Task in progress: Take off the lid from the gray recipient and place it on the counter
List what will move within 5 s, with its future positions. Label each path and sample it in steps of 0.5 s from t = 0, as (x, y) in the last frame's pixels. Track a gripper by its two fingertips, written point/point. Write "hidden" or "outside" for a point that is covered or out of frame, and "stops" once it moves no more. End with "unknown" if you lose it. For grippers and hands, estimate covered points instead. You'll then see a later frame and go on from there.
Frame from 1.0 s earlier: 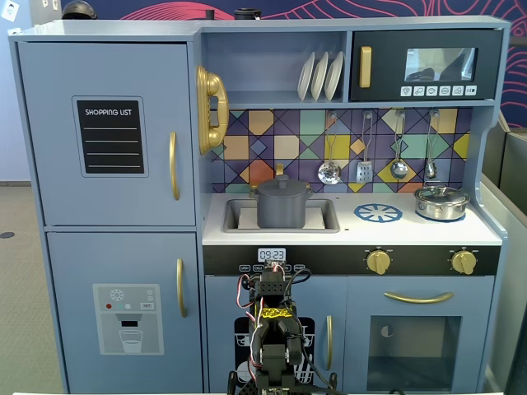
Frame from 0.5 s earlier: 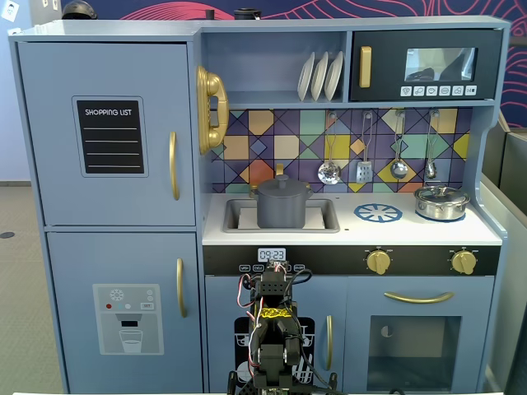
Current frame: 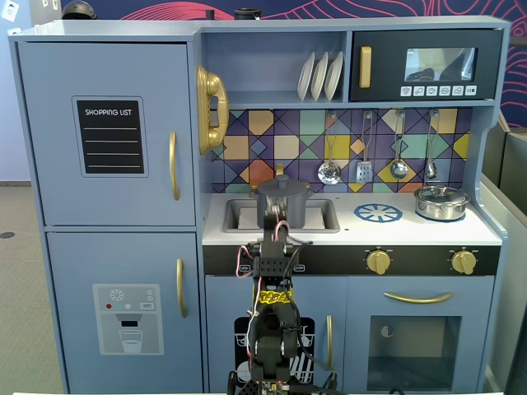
gray pot lid: (282, 186) (282, 186) (282, 186) (282, 186) (282, 186) (280, 182) (278, 175) (316, 172) (359, 194) (372, 211) (370, 218)
black robot gripper: (272, 236)/(282, 236) (268, 188)/(285, 187) (273, 183)/(293, 181) (276, 180)/(293, 179) (277, 179)/(288, 179) (276, 175)/(284, 175) (274, 168)/(282, 168) (311, 165)/(319, 167) (354, 187)/(362, 189) (367, 202)/(376, 205) (366, 209)/(378, 213)

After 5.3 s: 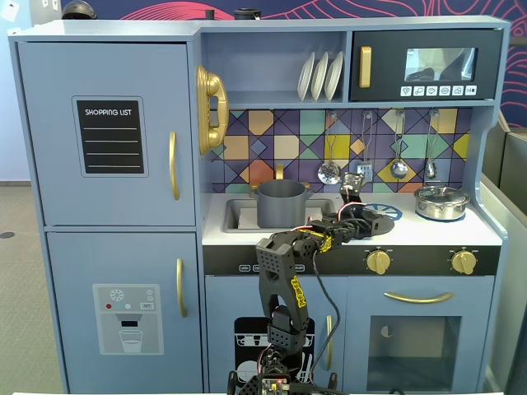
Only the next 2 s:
black robot gripper: (365, 213)/(380, 217) (355, 203)/(368, 207) (281, 250)/(294, 251) (268, 286)/(278, 286) (268, 286)/(278, 286)

